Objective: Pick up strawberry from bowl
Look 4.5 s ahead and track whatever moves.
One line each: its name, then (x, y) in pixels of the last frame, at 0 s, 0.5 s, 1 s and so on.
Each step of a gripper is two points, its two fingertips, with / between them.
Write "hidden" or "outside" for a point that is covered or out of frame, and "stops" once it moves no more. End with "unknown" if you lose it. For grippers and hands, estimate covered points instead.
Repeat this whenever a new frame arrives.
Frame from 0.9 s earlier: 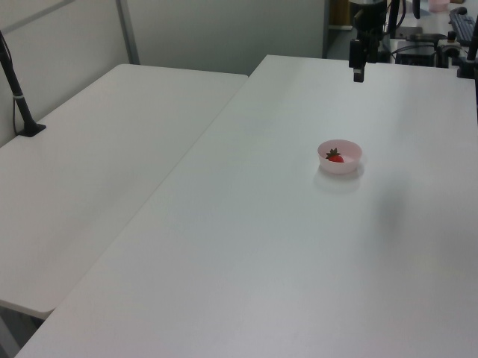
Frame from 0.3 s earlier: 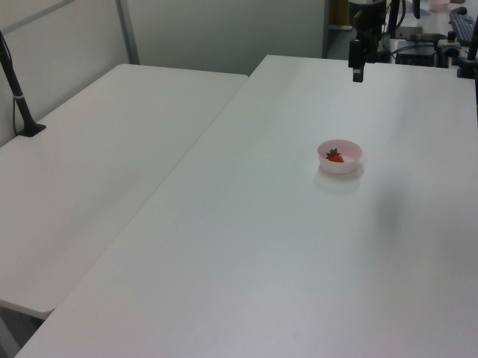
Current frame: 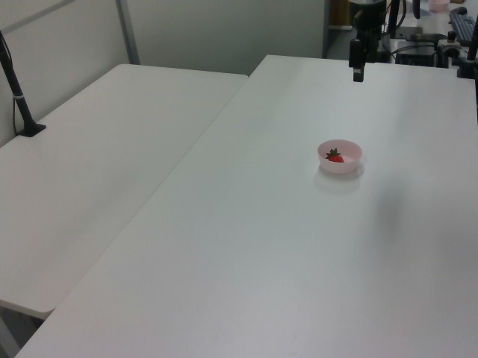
red strawberry: (335, 158) (335, 158) (335, 158) (335, 158) (336, 158) (340, 157) (338, 132) (326, 112) (320, 122) (319, 126)
gripper: (370, 63)/(359, 80) (371, 65)/(359, 82) (353, 97)/(342, 112) (344, 129)/(334, 143) (343, 151)/(333, 162) (343, 159)/(335, 168) (343, 135)/(336, 143) (325, 111)/(318, 117) (320, 120)/(313, 127) (322, 108)/(308, 121)

